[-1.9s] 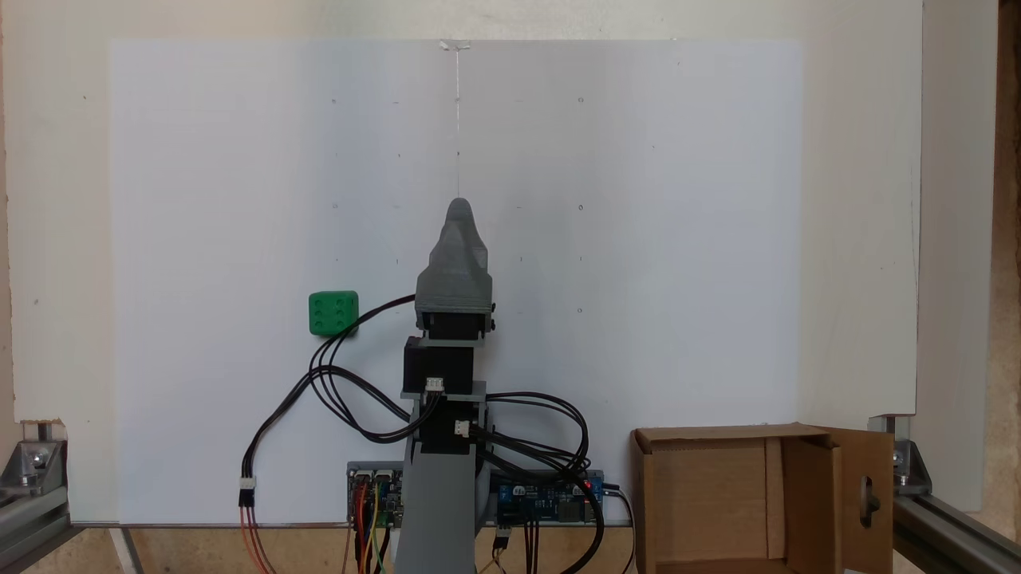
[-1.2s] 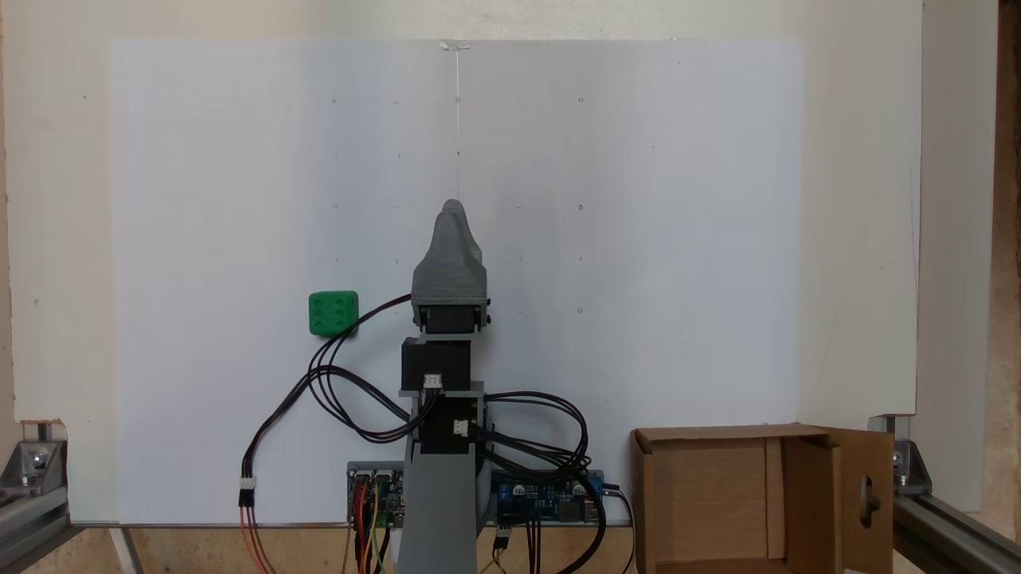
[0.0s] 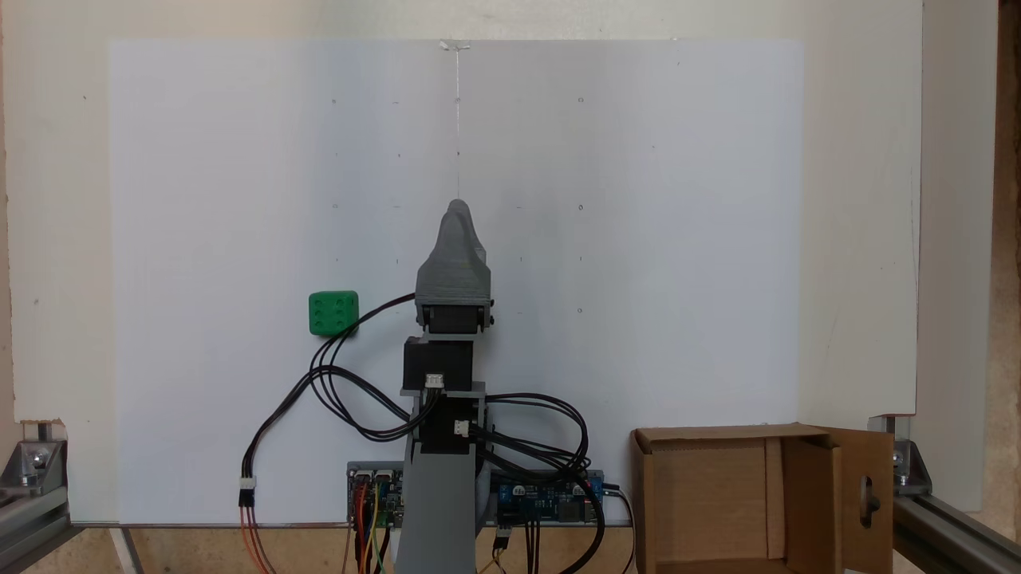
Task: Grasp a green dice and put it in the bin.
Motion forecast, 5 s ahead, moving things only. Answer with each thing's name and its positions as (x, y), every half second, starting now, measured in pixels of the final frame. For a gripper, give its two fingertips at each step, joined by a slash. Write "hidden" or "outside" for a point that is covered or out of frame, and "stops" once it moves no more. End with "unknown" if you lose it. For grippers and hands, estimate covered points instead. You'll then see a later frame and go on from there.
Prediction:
grey robot gripper: (458, 201)/(463, 204) (461, 203)/(466, 206) (418, 214)/(426, 224) (375, 225)/(386, 242) (381, 267)/(391, 290) (378, 290)/(388, 321) (368, 288)/(376, 332) (359, 287)/(362, 341) (340, 282)/(343, 341) (334, 276)/(333, 341) (335, 271)/(334, 340)

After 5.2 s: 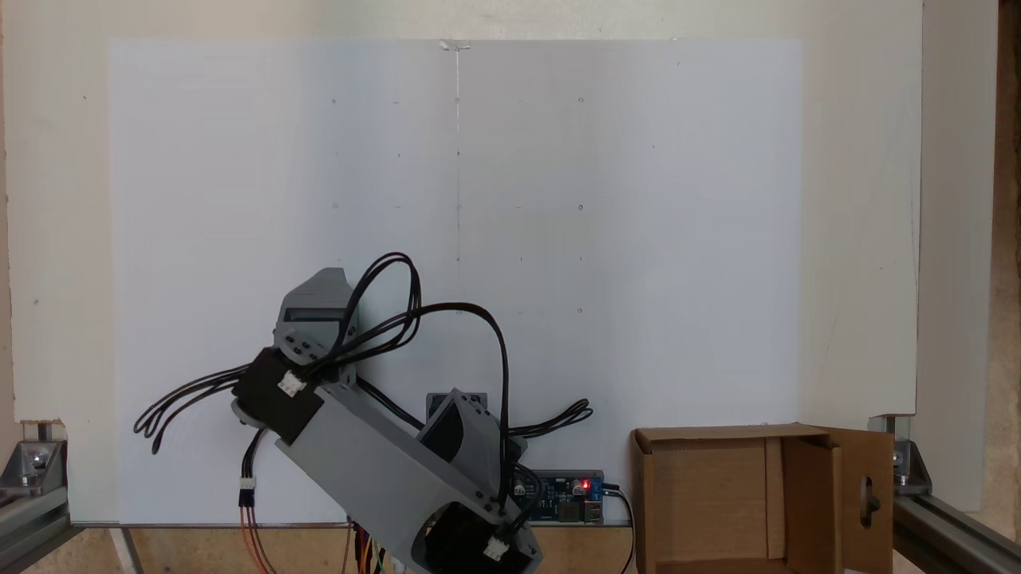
grey robot gripper: (335, 269)/(335, 340) (333, 265)/(337, 338) (333, 264)/(338, 338) (328, 262)/(335, 338) (333, 262)/(335, 338) (338, 264)/(337, 338) (339, 278)/(338, 338) (338, 292)/(338, 337) (339, 291)/(338, 334) (370, 287)/(363, 328) (512, 356)/(493, 389)

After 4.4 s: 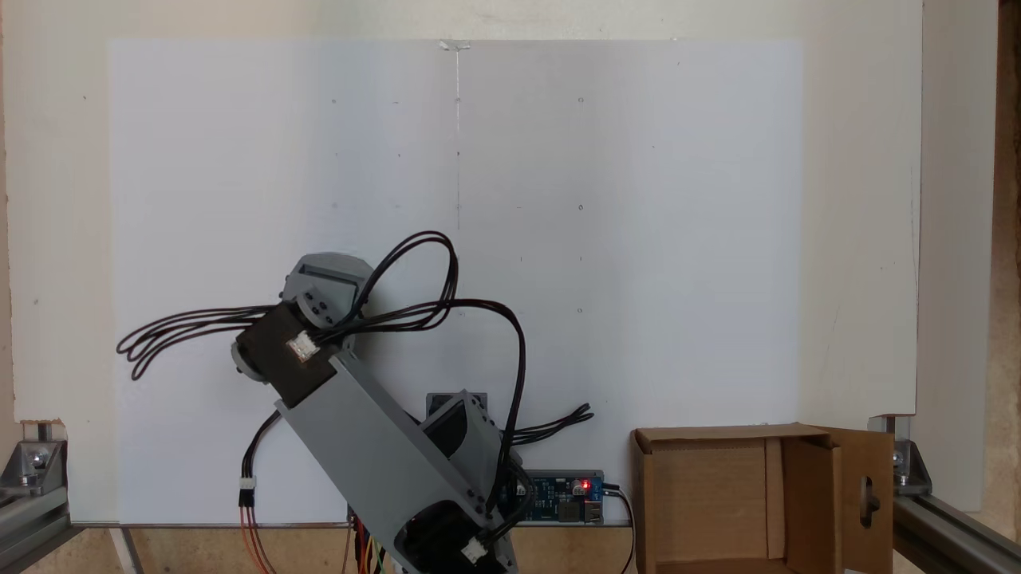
green dice: hidden hidden hidden (750, 480) hidden hidden hidden (680, 536) stops
grey robot gripper: (341, 273)/(337, 316) (483, 342)/(467, 377) (625, 412)/(597, 438) (767, 482)/(727, 499) (804, 499)/(754, 511) (795, 469)/(744, 478) (607, 250)/(585, 271) (485, 133)/(481, 159) (465, 166)/(464, 186) (462, 182)/(463, 193) (459, 195)/(463, 199)

